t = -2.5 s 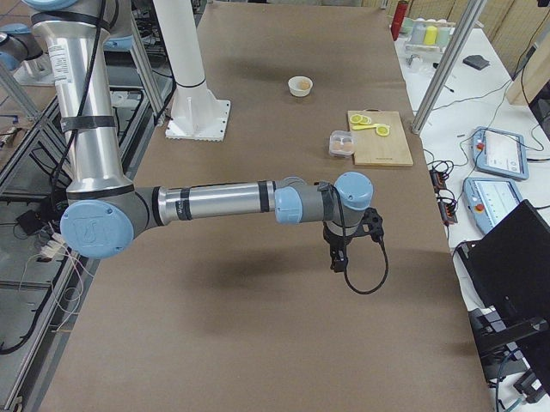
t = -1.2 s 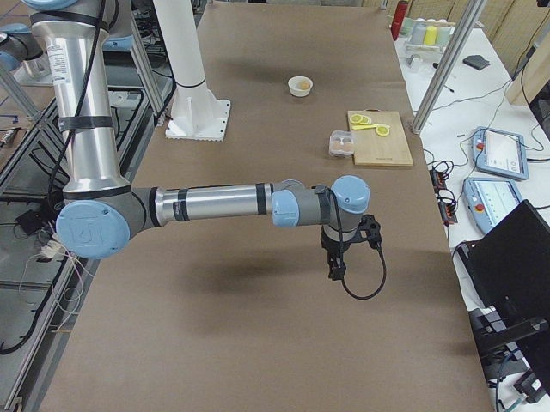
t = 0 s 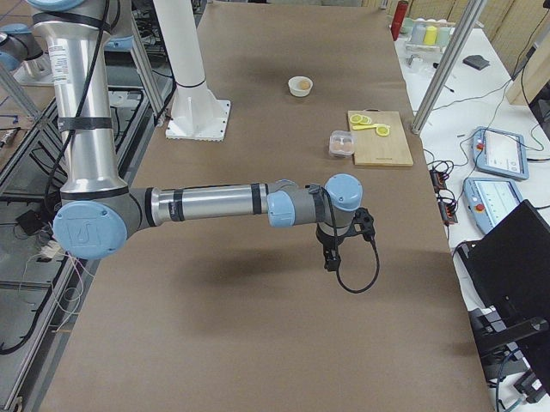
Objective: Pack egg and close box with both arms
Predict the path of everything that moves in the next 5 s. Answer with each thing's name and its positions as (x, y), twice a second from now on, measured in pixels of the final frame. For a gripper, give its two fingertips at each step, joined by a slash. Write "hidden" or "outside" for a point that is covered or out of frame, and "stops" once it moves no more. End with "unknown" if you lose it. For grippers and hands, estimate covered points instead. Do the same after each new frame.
robot's left gripper: outside (310, 14)/(304, 18) (300, 51)/(292, 57) (300, 63)/(291, 68) (299, 69)/(291, 74) (301, 72)/(294, 78) (301, 73)/(294, 79) (299, 75)/(292, 80) stops
robot's right gripper: (321, 239)/(328, 266) (318, 228)/(327, 253) (318, 227)/(328, 251) stops

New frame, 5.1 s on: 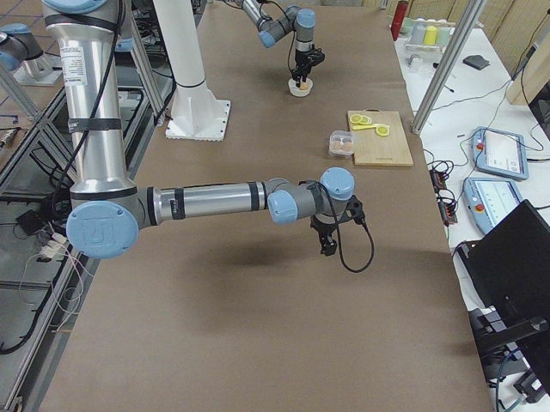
brown egg: (303, 86) (314, 83) (328, 95) (343, 108) (342, 121) (343, 126) (345, 130) (344, 131) (346, 137) stops
robot's left gripper: (298, 76)/(293, 79) (308, 73)/(303, 76) (328, 85)/(322, 88) (338, 99)/(333, 103) (338, 111)/(333, 116) (340, 118)/(334, 123) (340, 121)/(335, 126) (339, 121)/(334, 126) (340, 118)/(330, 127) (345, 112)/(335, 121) (353, 83)/(345, 88)

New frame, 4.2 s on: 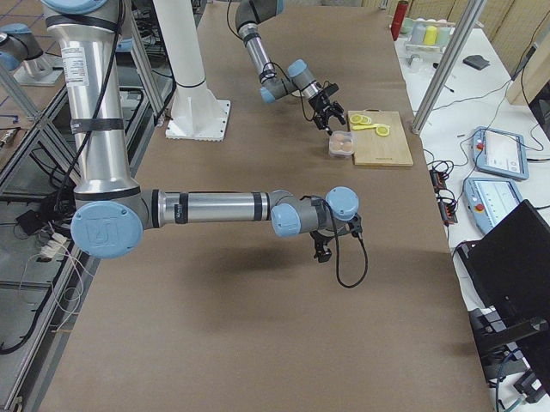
robot's left gripper: (340, 116)/(329, 126) (352, 102)/(343, 108) (350, 64)/(344, 68) (339, 20)/(338, 23) outside outside outside outside outside outside outside
robot's right gripper: (309, 231)/(317, 257) (311, 230)/(319, 255) (326, 213)/(332, 238) (340, 183)/(345, 205) (339, 163)/(341, 180) (338, 154)/(338, 155) (343, 136)/(343, 136) (349, 128)/(349, 128) (359, 167)/(359, 168) (347, 216)/(349, 234) (331, 246)/(335, 274)

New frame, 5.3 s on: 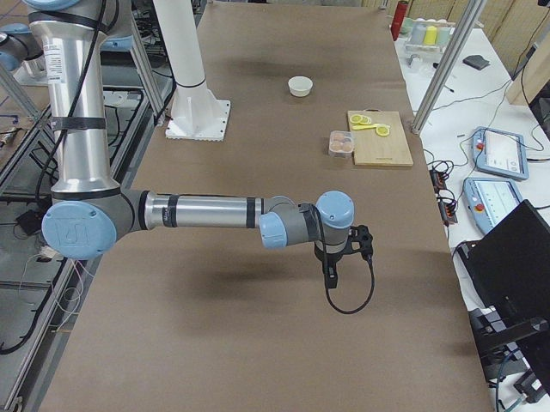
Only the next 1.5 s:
robot's right gripper: (324, 256)/(328, 284) (322, 258)/(326, 286) (319, 257)/(323, 285) (315, 261)/(318, 289)

